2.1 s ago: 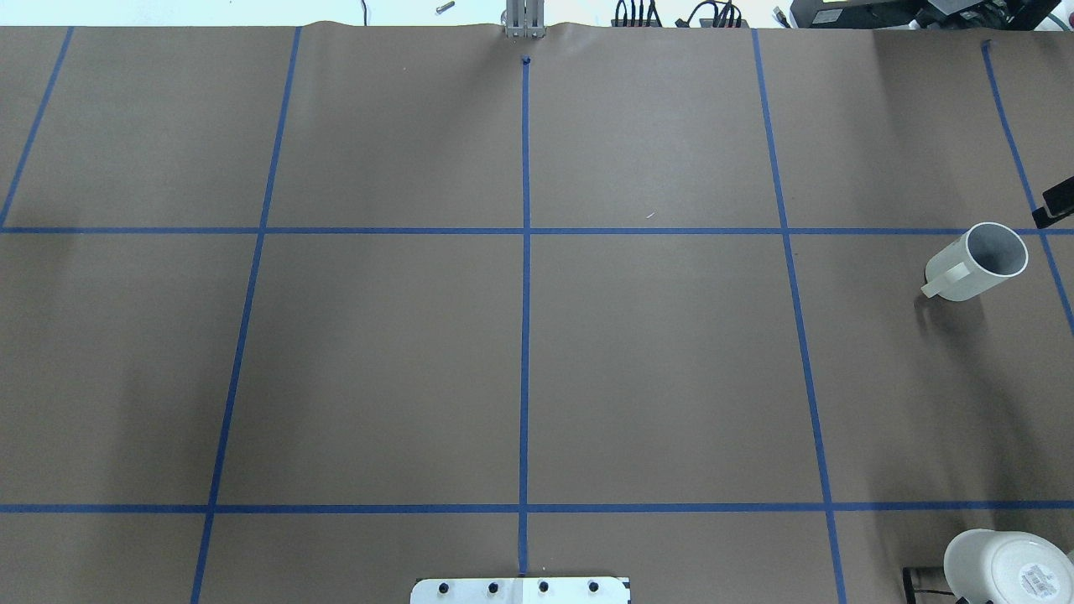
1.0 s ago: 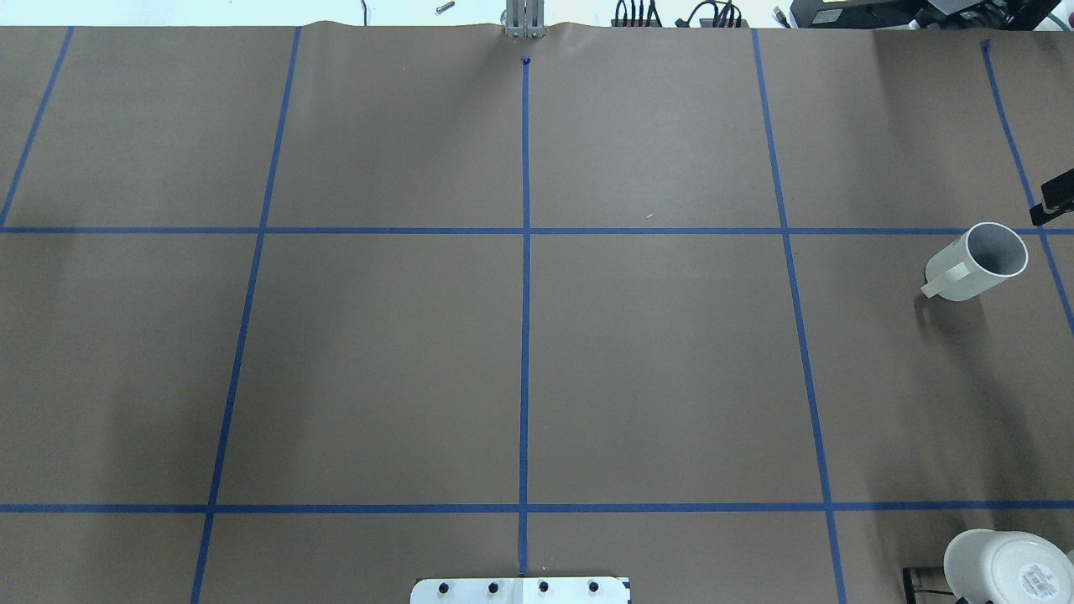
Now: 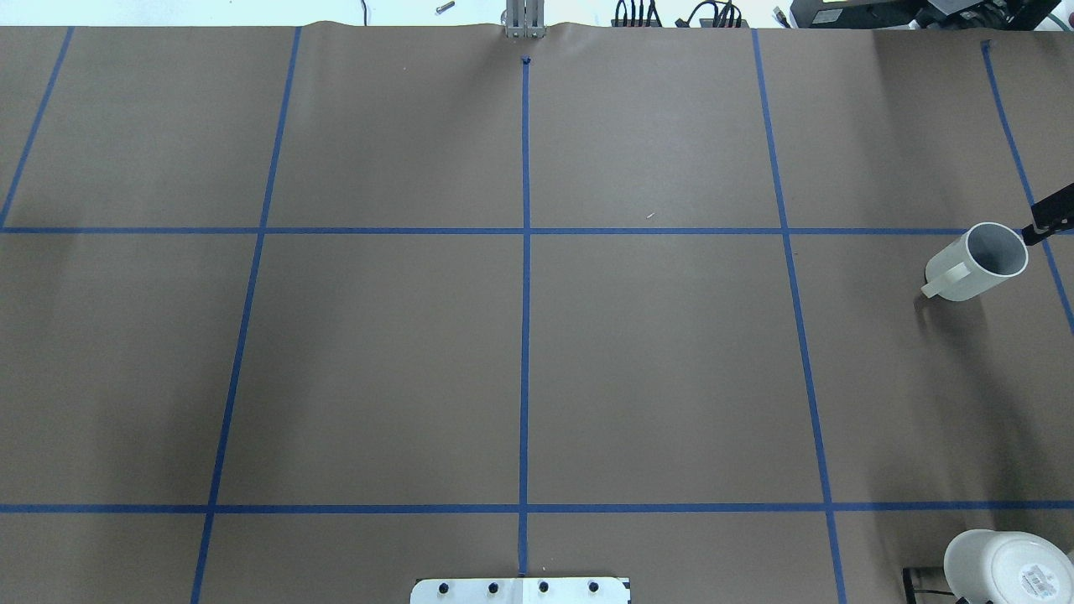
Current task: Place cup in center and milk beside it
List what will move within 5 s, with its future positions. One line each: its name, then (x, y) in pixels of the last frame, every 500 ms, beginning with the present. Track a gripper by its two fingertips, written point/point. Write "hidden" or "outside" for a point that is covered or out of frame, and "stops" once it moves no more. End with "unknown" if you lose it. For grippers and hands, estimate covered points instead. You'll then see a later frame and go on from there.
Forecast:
white mug: (975, 262) (975, 262) (975, 262) (975, 262) (974, 262) (962, 260) (832, 234) (649, 227) (541, 239) (517, 249) (519, 250)
robot's right gripper: (1029, 238)/outside (1002, 242)/(1068, 241) (991, 234)/(1052, 234) (990, 243)/(1048, 244) (985, 254)/(1033, 253) (999, 254)/(1005, 254) (881, 213)/(885, 213) (666, 220)/(669, 220) (570, 234)/(573, 234) (548, 243)/(551, 242) (524, 231)/(571, 228)

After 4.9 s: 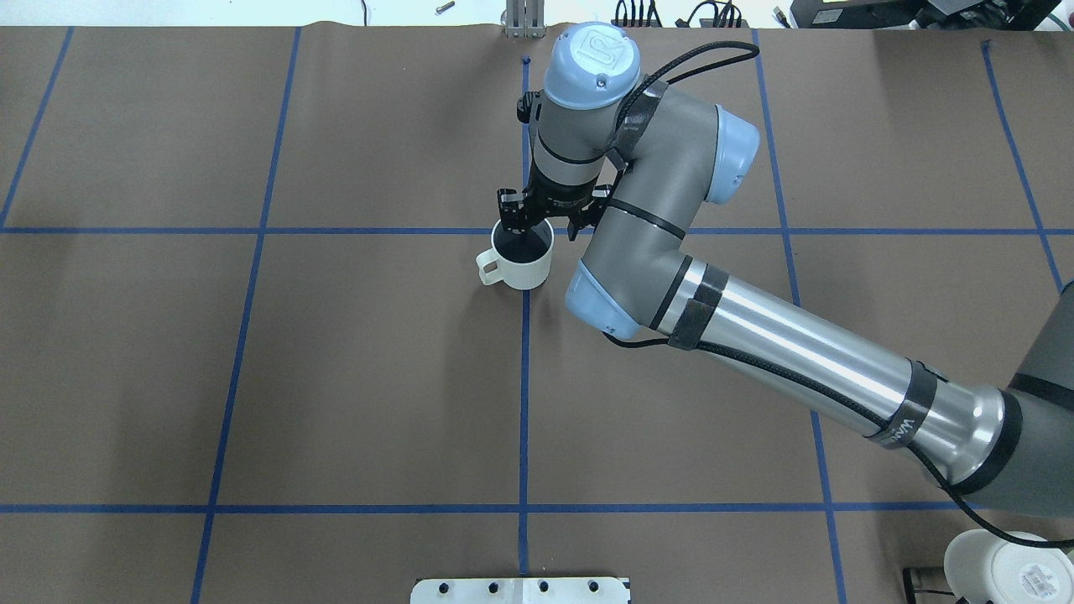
robot's right gripper: (526, 236)/(570, 234) (548, 169)/(612, 173) (630, 173)/(693, 180) (648, 182)/(711, 188) (650, 191)/(713, 195) (650, 194)/(712, 198) (650, 197)/(713, 201) (650, 206)/(713, 208) (648, 210)/(710, 211) (645, 213)/(707, 214) (642, 216)/(704, 217)

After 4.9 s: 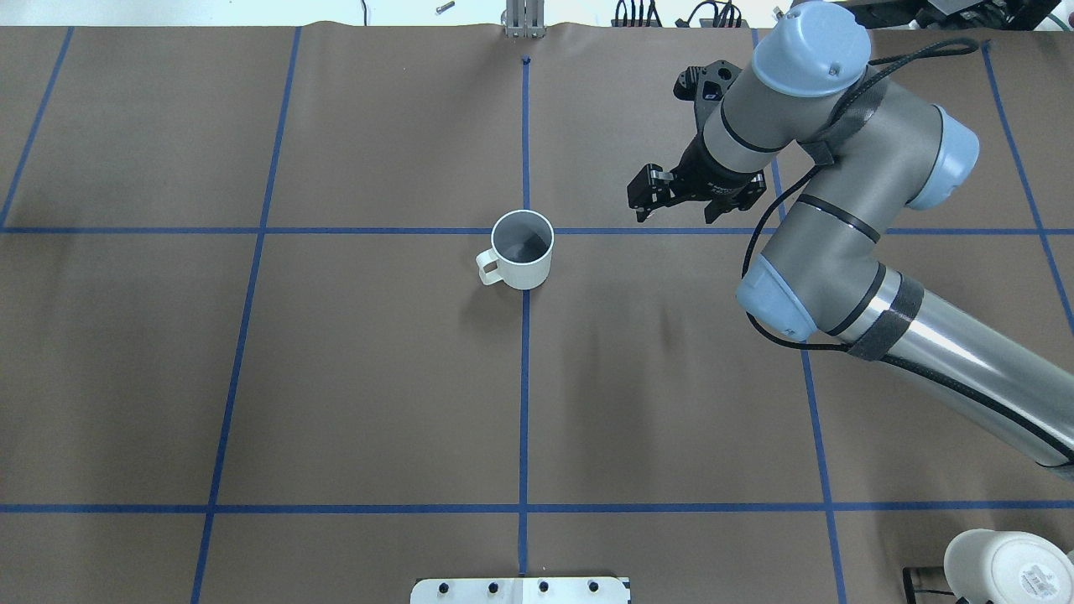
blue and white milk carton: hidden hidden hidden (0, 208) (127, 172) (283, 165) (424, 185) (457, 189) stops
robot's left gripper: outside outside outside outside (64, 125)/(103, 118) (299, 152)/(338, 144) (402, 174)/(441, 167) (437, 178)/(476, 171) (441, 173)/(478, 166) (432, 173)/(488, 163) (390, 140)/(457, 125)
robot's right gripper: (642, 216)/(704, 217) (636, 220)/(699, 221) (642, 219)/(705, 220) (687, 220)/(750, 222) (761, 231)/(826, 234) (793, 235)/(859, 237) (810, 236)/(875, 238) (814, 236)/(880, 237) (816, 235)/(882, 237) (816, 235)/(882, 237) (823, 229)/(889, 231)

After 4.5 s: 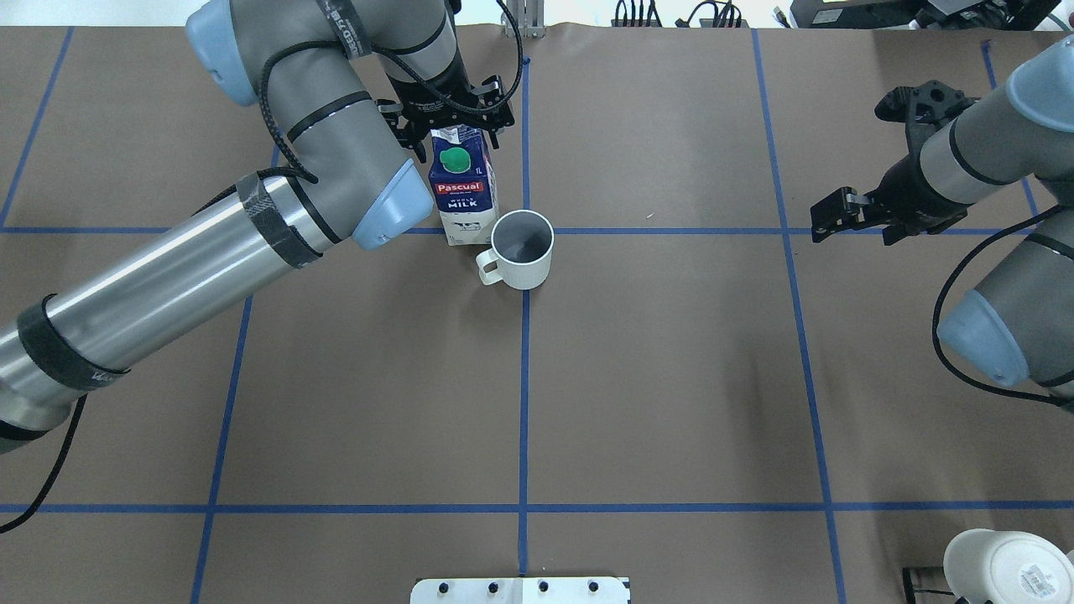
robot's left gripper: (431, 172)/(489, 162) (383, 139)/(451, 125) (178, 172)/(247, 176) outside/(24, 252) outside outside outside outside outside/(4, 264) stops
robot's right gripper: (816, 235)/(882, 237) (824, 228)/(890, 231) (869, 208)/(936, 209) (952, 201)/(1024, 205) (1001, 230)/(1071, 231) (1006, 244)/(1072, 241) (999, 240)/(1065, 237) stops

